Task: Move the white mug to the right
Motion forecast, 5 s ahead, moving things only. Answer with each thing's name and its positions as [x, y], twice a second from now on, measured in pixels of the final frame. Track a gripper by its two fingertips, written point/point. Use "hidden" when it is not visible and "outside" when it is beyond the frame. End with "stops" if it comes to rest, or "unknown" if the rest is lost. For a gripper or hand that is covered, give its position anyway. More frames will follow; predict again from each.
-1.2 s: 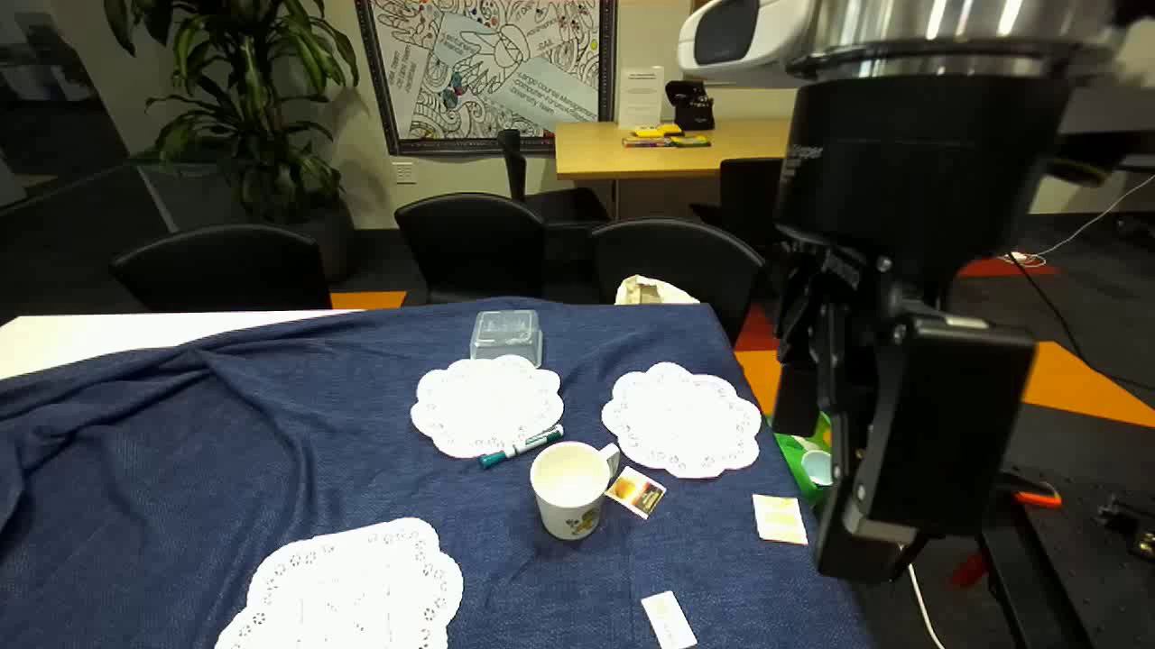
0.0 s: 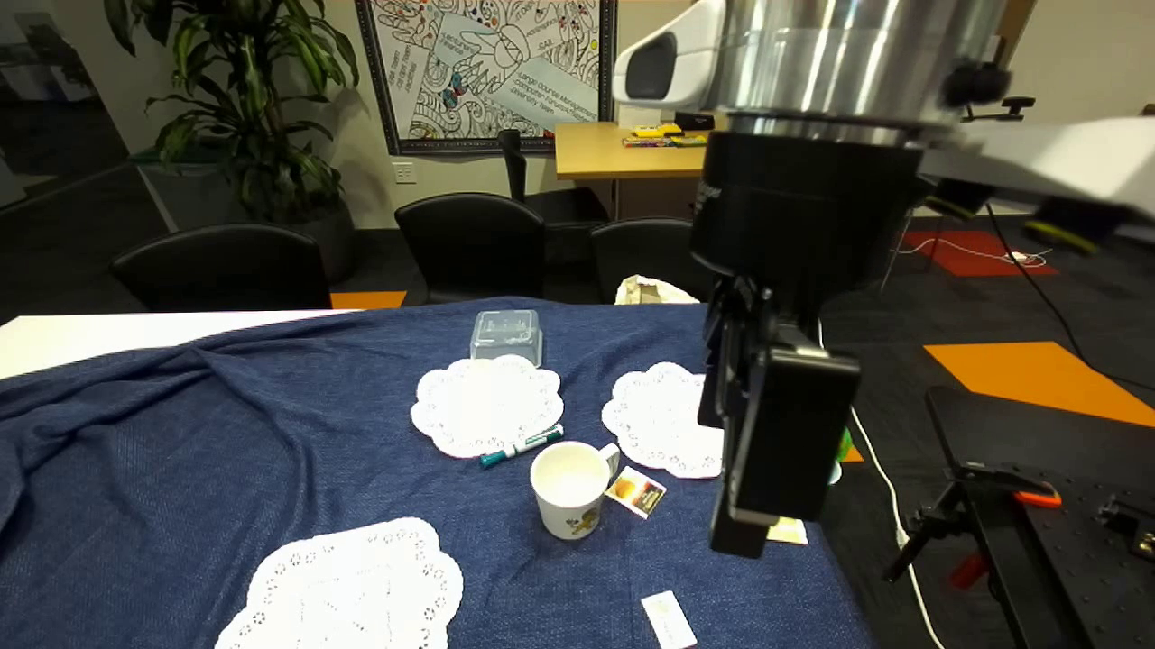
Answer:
gripper: [705, 425]/[723, 537] [627, 415]/[634, 502] [598, 441]/[598, 520] [594, 445]/[593, 523] [580, 448]/[573, 519] [571, 418]/[548, 475] [580, 401]/[548, 448] [595, 417]/[563, 461] [593, 419]/[562, 463] [593, 420]/[565, 464] [581, 440]/[570, 460]

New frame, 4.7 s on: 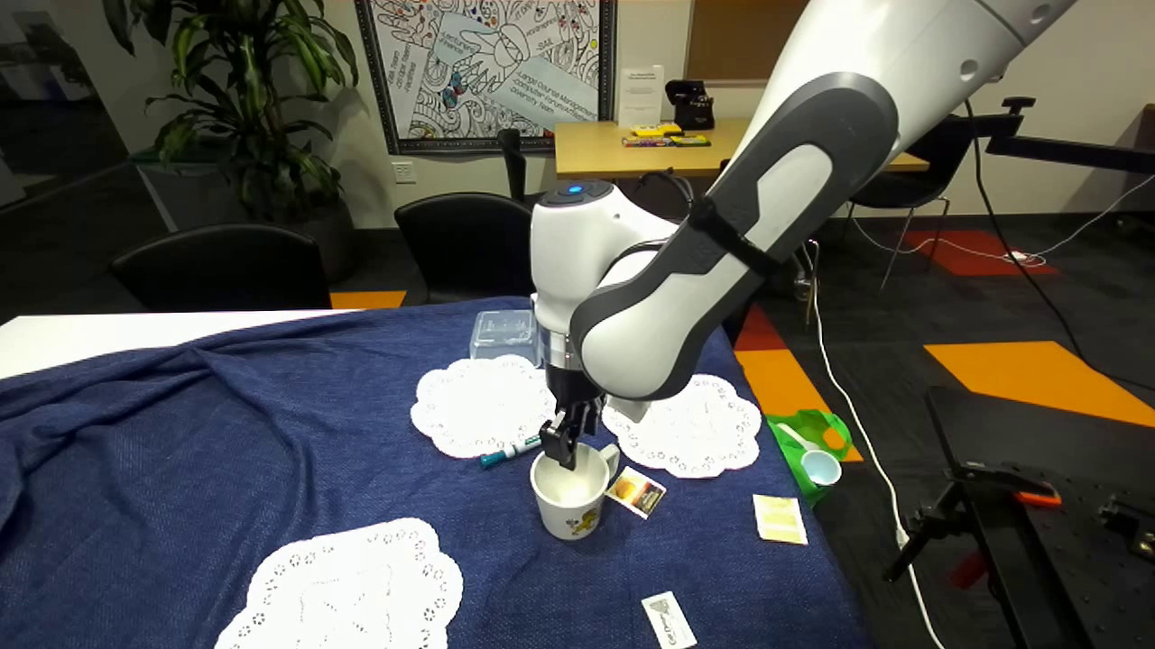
white mug: [572, 490] [562, 497] [554, 501] [561, 483] [563, 449] [562, 413] [563, 379] [577, 367] [589, 370] stops
gripper: [587, 429]/[567, 462] [574, 452]/[570, 460] [565, 459]/[562, 464] [573, 443]/[570, 448] [578, 415]/[575, 419] [576, 384]/[572, 386] [580, 351]/[576, 354] [594, 342]/[590, 344] [608, 347]/[604, 348] [611, 336]/[593, 343] [614, 315]/[575, 330]

